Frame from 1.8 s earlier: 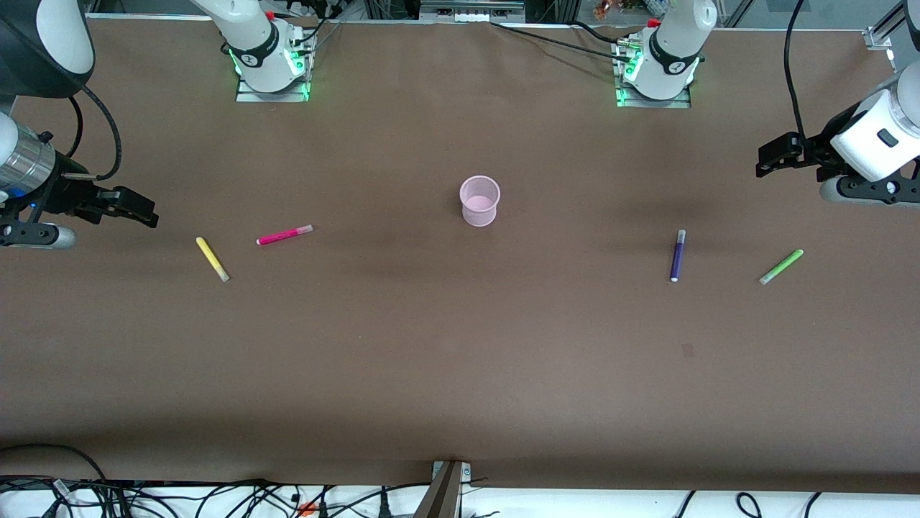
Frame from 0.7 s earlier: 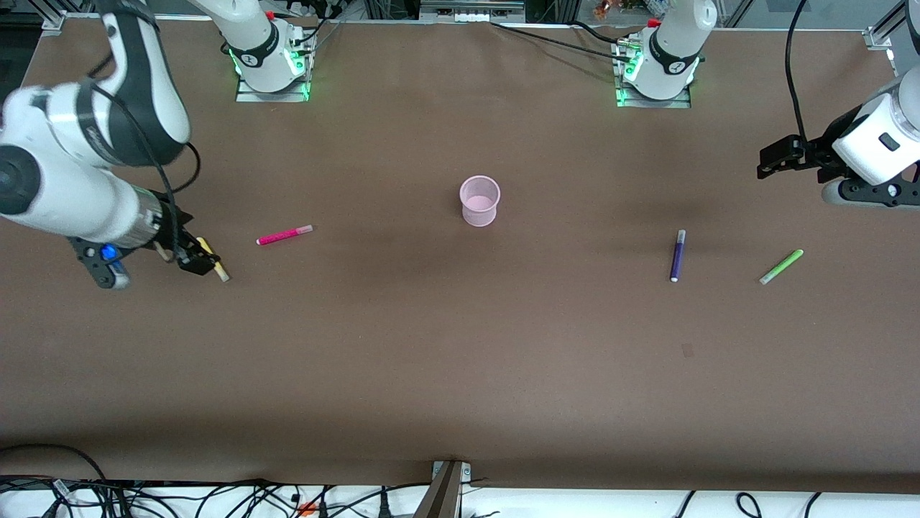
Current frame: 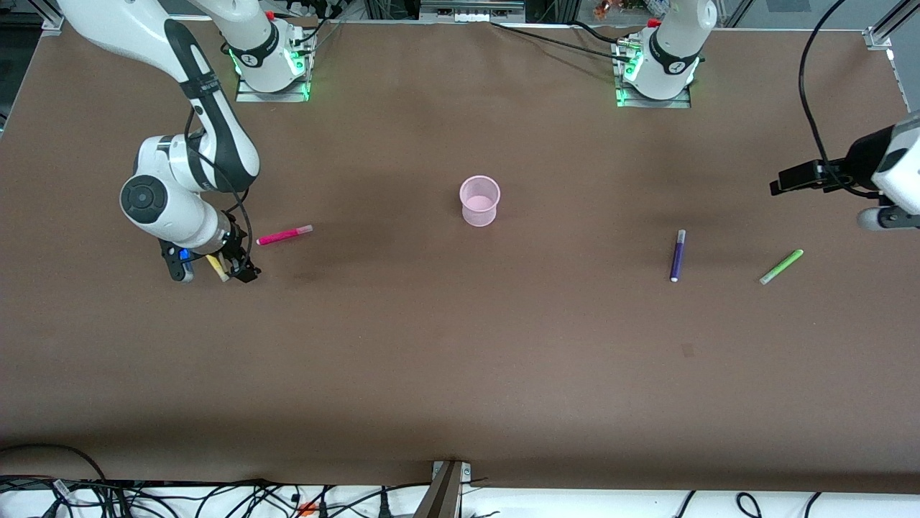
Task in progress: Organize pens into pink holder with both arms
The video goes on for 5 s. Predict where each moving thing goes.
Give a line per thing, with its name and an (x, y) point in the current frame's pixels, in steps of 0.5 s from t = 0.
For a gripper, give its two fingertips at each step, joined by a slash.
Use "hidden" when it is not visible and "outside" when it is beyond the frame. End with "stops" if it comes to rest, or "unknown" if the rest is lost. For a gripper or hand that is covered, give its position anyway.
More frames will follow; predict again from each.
pink pen: (285, 235) (285, 235) (285, 235) (291, 242) (309, 238) (329, 235) (363, 241) (397, 242) (430, 227) (448, 195) (456, 194)
purple pen: (677, 256) (677, 256) (677, 256) (677, 256) hidden hidden hidden hidden hidden (702, 268) (704, 268)
robot's left gripper: (773, 189)/(821, 186) (741, 196)/(791, 196) (689, 225)/(733, 227) (660, 238)/(698, 243) (660, 256)/(697, 265) (662, 262)/(692, 269) (667, 268)/(684, 272) (671, 270)/(678, 272) (684, 282)/(692, 284) (696, 284)/(704, 286) (698, 283)/(707, 285)
robot's right gripper: (243, 238)/(255, 271) (255, 240)/(265, 272) (263, 235)/(273, 267) (270, 246)/(272, 253) (269, 241)/(272, 247) (300, 244)/(302, 251) (347, 257)/(350, 264) (373, 248)/(377, 255) (412, 227)/(416, 233) (428, 197)/(432, 203) (435, 193)/(438, 199)

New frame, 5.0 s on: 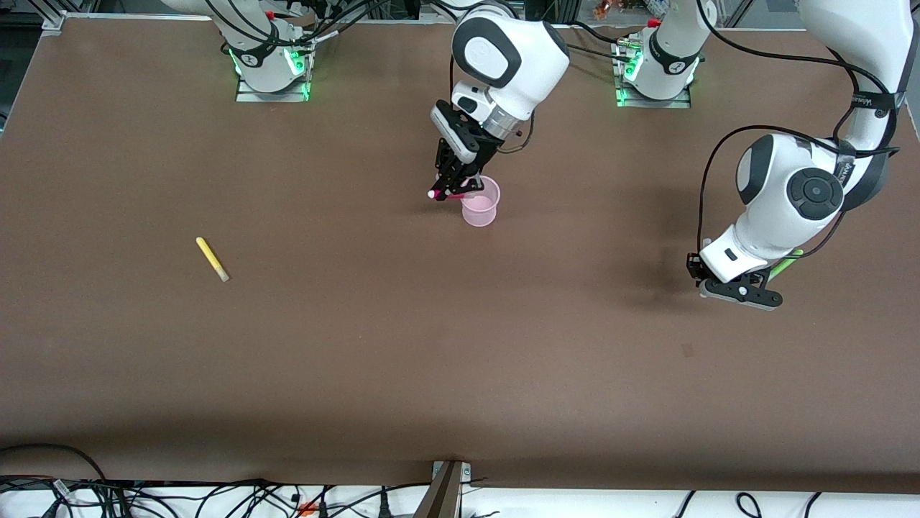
pink pen: (456, 194) (460, 196) (465, 197) (475, 200) (480, 202) (479, 203) (479, 203) hidden hidden hidden (479, 203)
purple pen: (704, 268) (704, 268) (704, 268) (703, 266) (680, 261) (609, 242) (513, 214) (458, 216) (467, 232) (465, 218) (459, 199)
robot's left gripper: (698, 283)/(707, 285) (698, 283)/(706, 285) (697, 283)/(706, 285) (697, 283)/(705, 285) (682, 279)/(691, 282) (604, 260)/(612, 264) (487, 216)/(495, 221) (441, 226)/(447, 232) (450, 245)/(455, 250) (449, 231)/(454, 237) (446, 201)/(451, 207)
robot's right gripper: (435, 193)/(439, 199) (443, 190)/(447, 195) (447, 193)/(451, 199) (446, 183)/(459, 199) (369, 160)/(388, 181) (160, 172)/(196, 198) (121, 212)/(158, 227) (152, 210)/(193, 220) (147, 210)/(188, 219) (122, 211)/(167, 220) (98, 195)/(147, 202)

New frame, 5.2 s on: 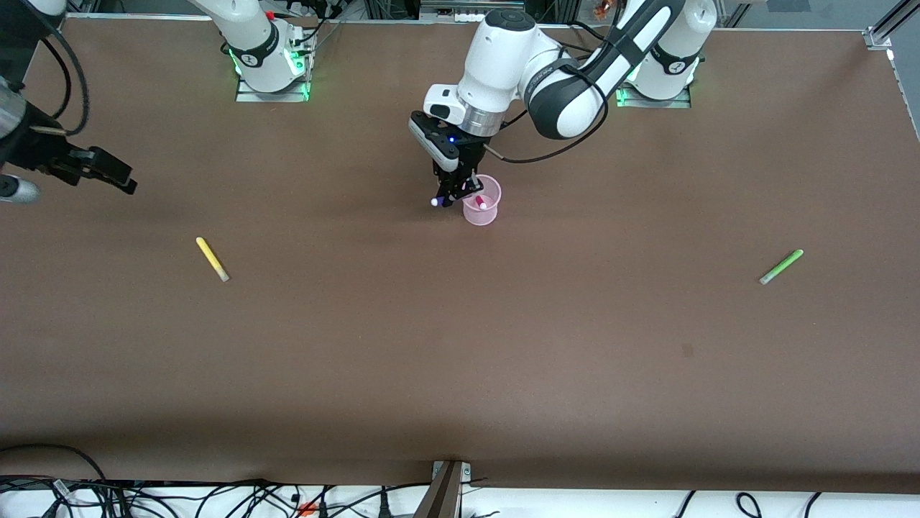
purple pen: (457, 194) (458, 192) (462, 188) (472, 183) (473, 183) (468, 184) (464, 186) (466, 188) (468, 191) (471, 193) (475, 195)
robot's left gripper: (440, 199)/(445, 205) (444, 194)/(448, 200) (445, 186)/(448, 192) (457, 179)/(460, 185) (461, 180)/(463, 185) (453, 186)/(456, 192) (448, 182)/(450, 188) (451, 184)/(453, 190) (455, 189)/(457, 195) (455, 187)/(458, 196) (461, 186)/(467, 207)
robot's right gripper: (79, 181)/(130, 189) (73, 184)/(124, 193) (77, 188)/(128, 197) (95, 196)/(145, 205) (83, 198)/(133, 208) (79, 200)/(129, 211) (83, 200)/(132, 211) (83, 200)/(132, 211) (79, 198)/(128, 209) stops

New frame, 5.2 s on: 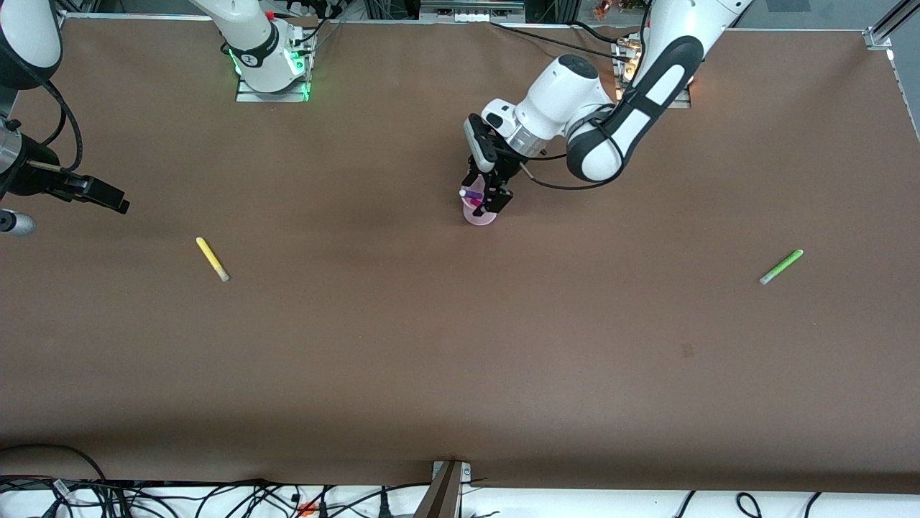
robot's left gripper: (465, 188)/(475, 215) (451, 193)/(474, 225) (425, 203)/(460, 234) (437, 187)/(484, 207) (538, 191)/(591, 195) (644, 171)/(699, 159) (766, 166)/(826, 164) (799, 163)/(858, 164) (789, 161)/(849, 163) (794, 157)/(851, 158) (776, 136)/(832, 138)

